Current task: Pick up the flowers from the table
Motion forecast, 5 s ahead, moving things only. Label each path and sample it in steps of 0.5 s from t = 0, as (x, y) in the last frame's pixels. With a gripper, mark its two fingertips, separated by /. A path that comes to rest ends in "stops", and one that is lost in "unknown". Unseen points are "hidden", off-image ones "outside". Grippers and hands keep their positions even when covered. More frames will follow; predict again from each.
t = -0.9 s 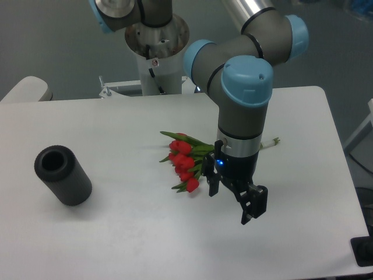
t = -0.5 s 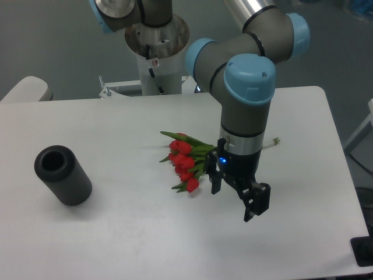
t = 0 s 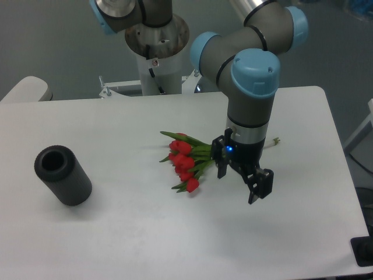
bouquet of red tulips: (203, 159) (203, 159) (203, 159) (203, 159) (203, 159) (203, 159) (204, 160) (206, 163) (207, 171) (204, 181) (197, 188)
gripper: (250, 201)/(221, 178) (249, 177)/(226, 155) (239, 167)/(223, 142) (229, 161)/(214, 136) (223, 161)/(209, 137) (220, 161)/(206, 138) (215, 160)/(209, 150) (218, 160)/(216, 155) (221, 167)/(219, 164) (220, 179)/(218, 177) (219, 186)/(217, 184)

